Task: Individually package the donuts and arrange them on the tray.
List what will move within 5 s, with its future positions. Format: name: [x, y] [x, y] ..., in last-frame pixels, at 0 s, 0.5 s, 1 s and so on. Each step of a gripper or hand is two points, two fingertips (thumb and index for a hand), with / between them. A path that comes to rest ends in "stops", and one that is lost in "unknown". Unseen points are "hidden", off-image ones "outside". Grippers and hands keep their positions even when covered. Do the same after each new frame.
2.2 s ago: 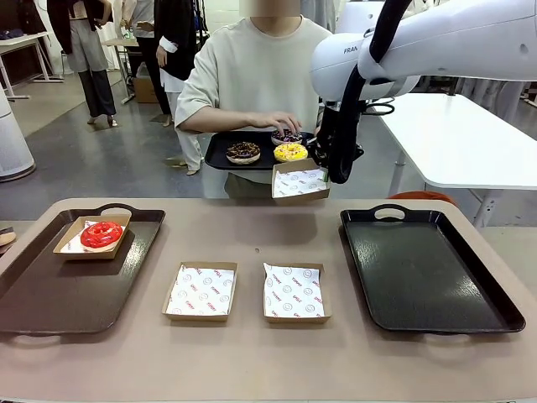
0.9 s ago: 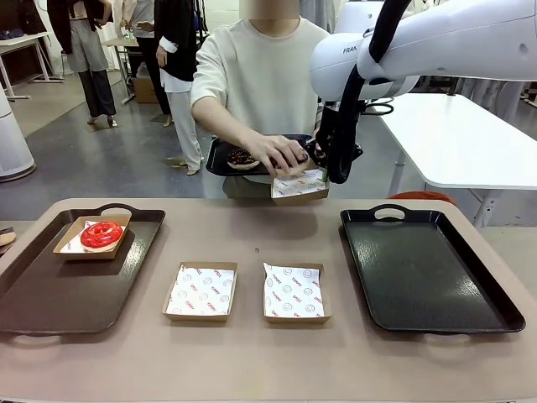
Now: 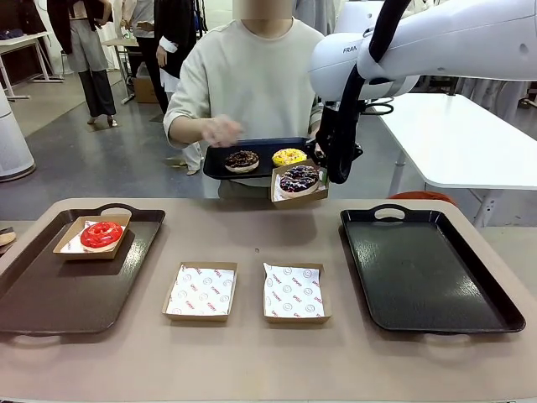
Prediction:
purple donut with white drizzle: [300, 181] [327, 182] [353, 184] [382, 190] [401, 203] [403, 211] [401, 216] stops
chocolate sprinkle donut: [242, 161] [238, 161] [235, 160] [235, 159] [244, 157] [249, 157] stops
yellow sprinkle donut: [289, 159] [286, 159] [283, 159] [283, 158] [292, 157] [297, 157] stops
paper-lined cardboard box: [300, 184] [329, 185] [358, 186] [389, 191] [408, 204] [409, 210] [407, 216] stops
dark navy serving tray: [262, 158] [260, 158] [258, 158] [258, 157] [267, 155] [272, 155] stops
hand on the left: [230, 132]/[242, 130] [220, 140]/[225, 140] [210, 147]/[209, 150] [204, 153]/[198, 157] [212, 150]/[206, 155] [217, 150]/[212, 154] [220, 151]/[214, 155] stops
hand on the right: [315, 149]/[320, 155] [314, 150]/[319, 156] [312, 152]/[318, 157] [312, 152]/[319, 156] [321, 150]/[328, 154] [328, 150]/[334, 155] stops
robot's left gripper: outside outside outside [60, 158]/[33, 186] [122, 208]/[83, 221] [150, 237]/[110, 245] [162, 253]/[122, 256] [179, 281]/[139, 280] [193, 289]/[153, 287] stops
robot's right gripper: [326, 180]/[325, 180] [326, 180]/[325, 180] [345, 173]/[345, 173] [417, 190]/[416, 189] [442, 201]/[441, 201] [434, 210]/[434, 210] stops

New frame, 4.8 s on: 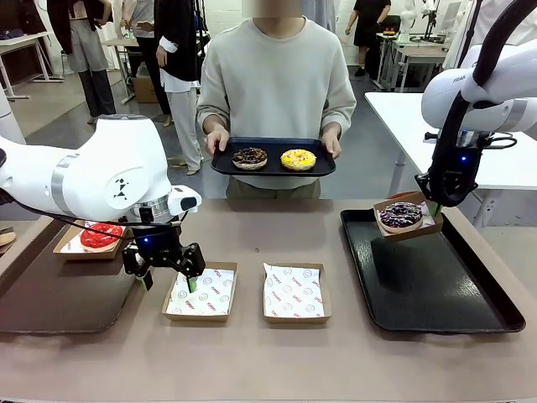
purple donut with white drizzle: [401, 217] [400, 219] [396, 223] [394, 225] [395, 228] stops
paper-lined cardboard box: [408, 217] [407, 218] [403, 223] [401, 225] [402, 229] stops
paper-lined cardboard box: [201, 291] [201, 291] [201, 291] [201, 291] [201, 291] [201, 291] [197, 290] [198, 269] [207, 242] [217, 214] [222, 201]
hand on the left: [222, 150]/[213, 154] [222, 150]/[213, 154] [221, 151]/[213, 155] [220, 151]/[212, 155] [220, 151]/[212, 155] [221, 151]/[212, 155] [220, 151]/[211, 155] [219, 151]/[211, 154] [218, 148]/[210, 153] [218, 146]/[209, 152] [224, 136]/[214, 145]
robot's left gripper: [192, 290]/[152, 288] [189, 289]/[149, 288] [189, 292]/[149, 291] [189, 293]/[149, 292] [174, 297]/[172, 297] [175, 295]/[171, 295] [172, 294]/[171, 294] [171, 273]/[170, 273] [176, 231]/[175, 231] [188, 206]/[187, 206] [196, 200]/[195, 200]
robot's right gripper: [434, 214]/[434, 214] [433, 217]/[433, 217] [427, 221]/[426, 221] [425, 223]/[425, 223] [440, 222]/[412, 220] [444, 221]/[409, 218] [445, 219]/[410, 216] [459, 212]/[426, 202] [522, 221]/[507, 195] outside outside

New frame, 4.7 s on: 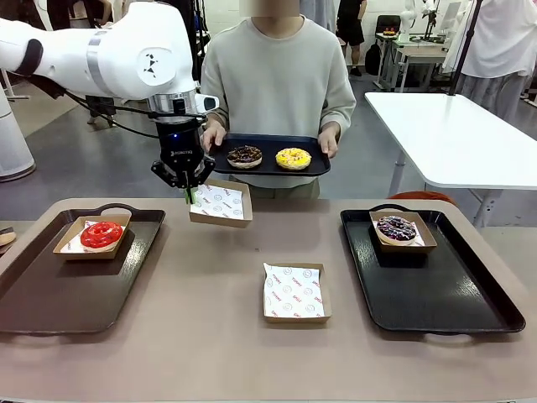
chocolate sprinkle donut: [244, 156] [243, 154] [243, 153] [239, 167] [234, 186] [229, 199] [228, 203] [229, 205] [220, 202] [197, 194] [174, 187]
yellow sprinkle donut: [293, 158] [291, 156] [291, 155] [292, 156] [293, 158] [293, 160] [290, 162] [284, 163] [282, 162] [288, 160] [293, 158]
paper-lined cardboard box: [221, 202] [223, 200] [225, 200] [225, 201] [225, 201] [225, 202] [224, 203] [224, 203] [214, 200] [190, 193] [166, 185]
dark navy serving tray: [268, 154] [267, 152] [267, 152] [268, 154] [269, 156] [269, 158] [266, 159] [260, 160] [258, 159] [263, 157] [268, 156]
hand on the left: [217, 144]/[209, 152] [228, 130]/[217, 140] [246, 140]/[251, 146] [247, 158]/[257, 167] [242, 176]/[255, 189] [243, 189]/[249, 204] [232, 174]/[227, 186] [206, 147]/[200, 156] [205, 150]/[199, 157] [209, 149]/[202, 156] [212, 148]/[206, 154]
hand on the right: [325, 152]/[331, 157] [323, 151]/[329, 156] [324, 150]/[329, 155] [324, 151]/[329, 156] [324, 152]/[330, 157] [323, 152]/[329, 157] [320, 153]/[327, 159] [314, 155]/[321, 160] [313, 155]/[319, 160] [318, 153]/[324, 158] [323, 152]/[329, 157]
robot's left gripper: [192, 202]/[192, 202] [196, 200]/[195, 200] [197, 200]/[196, 200] [197, 200]/[196, 200] [197, 200]/[196, 200] [196, 200]/[196, 200] [196, 200]/[196, 200] [196, 200]/[196, 200] [196, 200]/[196, 200] [196, 200]/[195, 200] [154, 181]/[153, 181]
robot's right gripper: outside outside outside outside outside outside outside outside outside outside [512, 214]/[511, 186]

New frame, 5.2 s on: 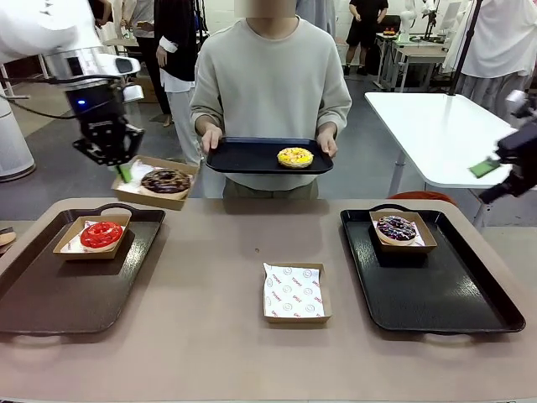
chocolate sprinkle donut: [165, 184] [125, 215] [113, 234] [112, 240] [107, 242] [95, 248] [83, 257] [72, 272] [66, 280] [73, 279] [80, 280]
paper-lined cardboard box: [156, 182] [114, 212] [102, 231] [101, 238] [96, 239] [84, 243] [72, 253] [61, 269] [55, 279] [62, 277] [69, 278]
robot's left gripper: [128, 182]/[127, 182] [84, 208]/[84, 208] [69, 233]/[68, 233] [70, 235]/[69, 235] [70, 235]/[69, 235] [66, 236]/[65, 236] [29, 253]/[29, 253] [19, 272]/[18, 272] [21, 276]/[21, 276] [25, 278]/[24, 278] [38, 277]/[37, 277]
robot's right gripper: [482, 201]/[473, 176] [412, 215]/[386, 204] [380, 244]/[350, 239] [380, 246]/[350, 241] [379, 246]/[349, 241] [373, 246]/[338, 240] [353, 257]/[314, 257] [343, 266]/[303, 269] [343, 268]/[302, 271] [343, 272]/[302, 273] [343, 285]/[303, 283]

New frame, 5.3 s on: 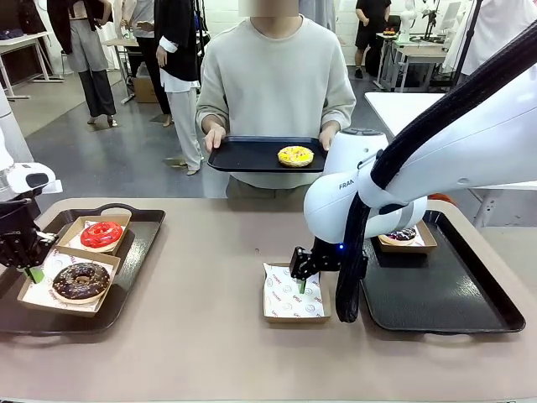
yellow sprinkle donut: [295, 156] [295, 156] [295, 156] [295, 156] [295, 156] [294, 156] [294, 157] [291, 157] [284, 153] [282, 137] [276, 163]
paper-lined cardboard box: [296, 292] [296, 292] [296, 293] [294, 294] [295, 280] [301, 217] [300, 186] [288, 180] stops
hand on the left: [216, 147]/[210, 153] [216, 148]/[210, 153] [216, 148]/[210, 153] [216, 147]/[210, 153] [216, 147]/[210, 153] [215, 146]/[209, 152] [217, 142]/[209, 152] [236, 134]/[224, 150] [283, 143]/[293, 146] [286, 132]/[295, 131] [284, 152]/[288, 162]
robot's left gripper: [38, 280]/[37, 280] [48, 280]/[30, 281] [52, 284]/[30, 285] [60, 279]/[19, 281] [63, 274]/[19, 280] [29, 222]/[1, 252] outside outside outside stops
robot's right gripper: [342, 293]/[302, 291] [330, 300]/[309, 299] [321, 297]/[317, 297] [319, 296]/[318, 296] [319, 291]/[319, 291] [330, 218]/[329, 218] [328, 182]/[327, 182] [313, 179]/[313, 179] stops

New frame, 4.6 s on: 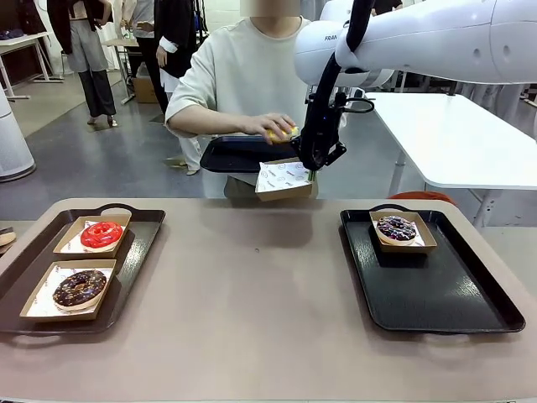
yellow sprinkle donut: [281, 133] [277, 166] [281, 179] [286, 180] [307, 179] [327, 177] [390, 227] [393, 256] [391, 260] [394, 267] [399, 276]
paper-lined cardboard box: [285, 179] [285, 180] [284, 181] [289, 181] [310, 179] [331, 176] [398, 225] [400, 252] [399, 256] [402, 263] [406, 272]
dark navy serving tray: [262, 154] [264, 158] [264, 161] [263, 164] [258, 164] [253, 163] [302, 155] [355, 141] [391, 130] [414, 131] [436, 133]
hand on the left: [286, 129]/[295, 128] [287, 155]/[289, 165] [280, 164]/[274, 175] [206, 157]/[194, 171] [202, 155]/[193, 166] [198, 154]/[192, 160] [250, 152]/[246, 162] [315, 143]/[312, 153] [376, 138]/[375, 146] [410, 142]/[410, 151] [438, 149]/[438, 158]
hand on the right: [318, 150]/[324, 155] [318, 151]/[324, 157] [318, 154]/[324, 159] [318, 157]/[324, 162] [314, 157]/[321, 160] [310, 156]/[318, 159] [347, 143]/[354, 145] [373, 126]/[382, 128] [379, 115]/[392, 116] [395, 117]/[406, 118] [414, 121]/[424, 123]
robot's right gripper: [312, 179]/[311, 179] [312, 179]/[311, 179] [312, 179]/[311, 179] [312, 179]/[311, 179] [313, 179]/[312, 178] [366, 174]/[366, 174] [426, 218]/[425, 218] [429, 254]/[428, 254] [425, 255]/[424, 255] [425, 255]/[424, 255] [431, 269]/[431, 268]

